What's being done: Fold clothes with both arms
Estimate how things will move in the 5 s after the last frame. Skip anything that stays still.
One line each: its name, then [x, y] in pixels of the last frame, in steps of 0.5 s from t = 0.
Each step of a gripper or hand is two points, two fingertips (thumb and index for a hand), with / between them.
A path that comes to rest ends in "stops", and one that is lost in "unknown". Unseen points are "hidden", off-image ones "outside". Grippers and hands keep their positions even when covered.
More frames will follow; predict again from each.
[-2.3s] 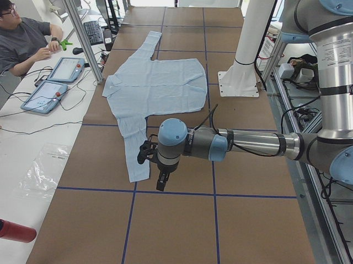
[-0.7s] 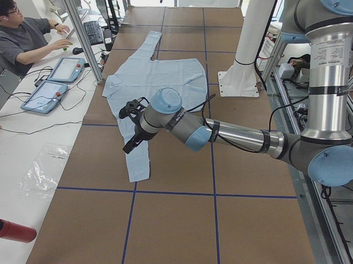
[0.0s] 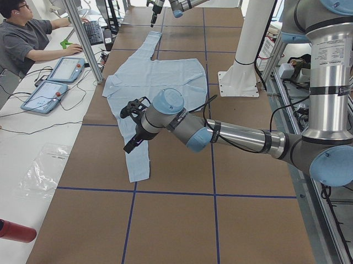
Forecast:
hand on the right: [84, 23]/[89, 21] [86, 24]/[91, 23] [87, 25]/[92, 24] [87, 25]/[92, 25] [87, 25]/[92, 25] [88, 26]/[94, 25] [89, 26]/[95, 26] [90, 26]/[96, 26] [90, 26]/[96, 26] [90, 28]/[96, 28] [90, 31]/[96, 31]
robot's left gripper: [128, 150]/[143, 137] [128, 150]/[143, 137] [128, 150]/[143, 137] [129, 151]/[143, 138] [129, 152]/[144, 139] [130, 153]/[144, 139] [131, 155]/[145, 141] [131, 156]/[146, 142] [132, 157]/[146, 143] [133, 159]/[147, 145] [133, 160]/[147, 145]
robot's right gripper: [151, 27]/[152, 24] [156, 31]/[158, 28] [159, 35]/[160, 31] [159, 36]/[160, 33] [158, 34]/[158, 34] [151, 31]/[151, 31] [138, 36]/[138, 36] [142, 57]/[142, 57] [150, 75]/[149, 75] [151, 82]/[151, 81] [149, 82]/[150, 76]

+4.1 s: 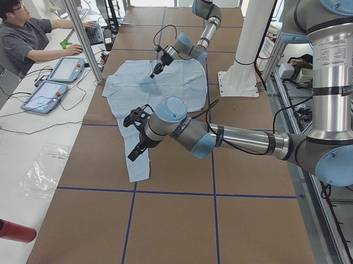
hand on the right: [90, 26]/[96, 26] [90, 29]/[96, 29] [90, 31]/[96, 31] [90, 34]/[96, 33] [90, 33]/[96, 33] [90, 31]/[96, 30] [89, 25]/[97, 24] stops
robot's left gripper: [132, 158]/[146, 144] [134, 160]/[147, 145] [133, 159]/[146, 145] [133, 163]/[145, 147] [138, 170]/[145, 154] [138, 178]/[142, 163] [141, 180]/[144, 165] [145, 178]/[149, 164] [146, 179]/[149, 167] [147, 175]/[148, 171] [148, 159]/[148, 159]
robot's right gripper: [151, 78]/[151, 78] [151, 83]/[151, 80] [147, 80]/[148, 73] [138, 57]/[140, 51] [139, 29]/[140, 24] [144, 21]/[144, 17] stops

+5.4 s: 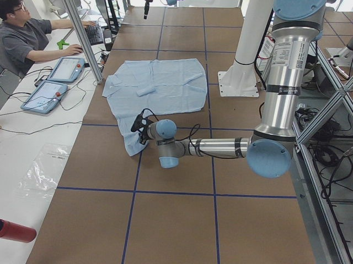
light blue long-sleeved shirt: [152, 95] [153, 92] [154, 90] [155, 89] stops
hand on the right: [89, 26]/[97, 25] [88, 25]/[95, 25] [74, 21]/[77, 21] [58, 17]/[57, 17] [42, 13]/[38, 13] [38, 9]/[34, 8] [35, 6]/[31, 4] [32, 4]/[28, 1] stops
robot's left gripper: [140, 132]/[140, 132] [131, 98]/[131, 98] [140, 75]/[140, 75] [148, 70]/[148, 70] [157, 71]/[157, 70] [159, 76]/[162, 67] [164, 81]/[168, 71] [178, 94]/[181, 84] [196, 109]/[197, 98] [201, 111]/[201, 104] [200, 110]/[200, 109]
robot's right gripper: [145, 20]/[145, 16] [145, 20]/[146, 16] [145, 20]/[146, 16] [145, 20]/[146, 16] [145, 20]/[146, 16] [145, 21]/[146, 17] [154, 32]/[156, 28] [177, 44]/[179, 40] [185, 48]/[186, 43] stops

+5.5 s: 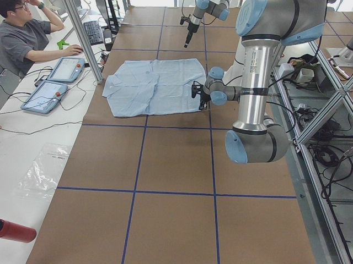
light blue long-sleeved shirt: [156, 87] [156, 87] [155, 87] [155, 87] [155, 86] [155, 86] [155, 85] [161, 83] [173, 80] [173, 80] [169, 82]
robot's left gripper: [200, 110]/[200, 109] [200, 107]/[200, 107] [200, 103]/[200, 103] [199, 101]/[199, 101] [198, 101]/[198, 101] [198, 101]/[198, 101] [198, 101]/[198, 101] [204, 90]/[204, 90] [221, 73]/[221, 72] [213, 79]/[213, 79] [184, 84]/[184, 84]
robot's right gripper: [185, 48]/[186, 43] [185, 48]/[187, 44] [188, 50]/[190, 47] [192, 56]/[193, 53] [193, 60]/[194, 57] [194, 61]/[195, 59] [195, 60]/[195, 60] [201, 51]/[201, 51] [217, 34]/[217, 34] [208, 38]/[208, 38] [187, 37]/[187, 37]

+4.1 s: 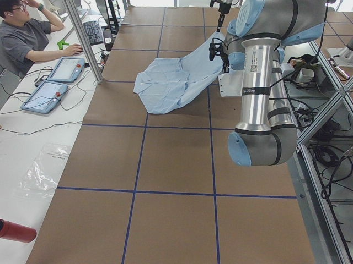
light blue long-sleeved shirt: [176, 79] [172, 80] [168, 82] [165, 84] stops
hand on the right: [30, 4]/[25, 2] [27, 5]/[22, 2] [24, 6]/[20, 3] [22, 7]/[18, 4] [22, 8]/[17, 6] stops
robot's left gripper: [223, 72]/[223, 72] [206, 81]/[206, 81] [178, 83]/[178, 83] [161, 84]/[161, 84] [149, 100]/[149, 100] [146, 104]/[146, 104] [144, 104]/[144, 104] [144, 106]/[145, 103] [154, 107]/[157, 96] [172, 112]/[174, 101] [181, 112]/[182, 101]
robot's right gripper: [217, 33]/[217, 33] [203, 39]/[203, 39] [182, 36]/[182, 36] [166, 40]/[166, 40] [159, 52]/[159, 52] [156, 53]/[156, 52] [155, 52]/[155, 51] [154, 54]/[156, 52] [154, 55]/[158, 49] stops

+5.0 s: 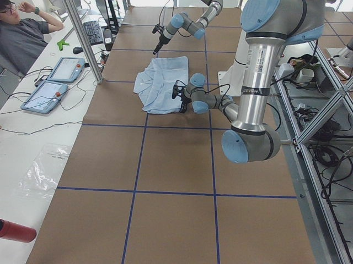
light blue long-sleeved shirt: [164, 85] [162, 89] [160, 93] [158, 97] [152, 98] [146, 100] [140, 101] stops
hand on the right: [22, 9]/[18, 7] [23, 12]/[18, 8] [23, 14]/[19, 10] stops
robot's left gripper: [180, 112]/[182, 101] [185, 106]/[185, 104] [179, 111]/[179, 111] [147, 124]/[147, 124] [113, 116]/[113, 116] [104, 103]/[104, 103] [100, 111]/[106, 104] [103, 116]/[112, 107] [105, 118]/[114, 109] [108, 121]/[117, 111] [108, 121]/[117, 112]
robot's right gripper: [154, 55]/[158, 49] [154, 55]/[158, 49] [155, 55]/[159, 49] [156, 57]/[159, 51] [156, 57]/[160, 51] [157, 58]/[161, 52] [157, 61]/[161, 56] [154, 74]/[159, 68] [157, 83]/[160, 74] [162, 90]/[162, 79] [168, 92]/[166, 82]

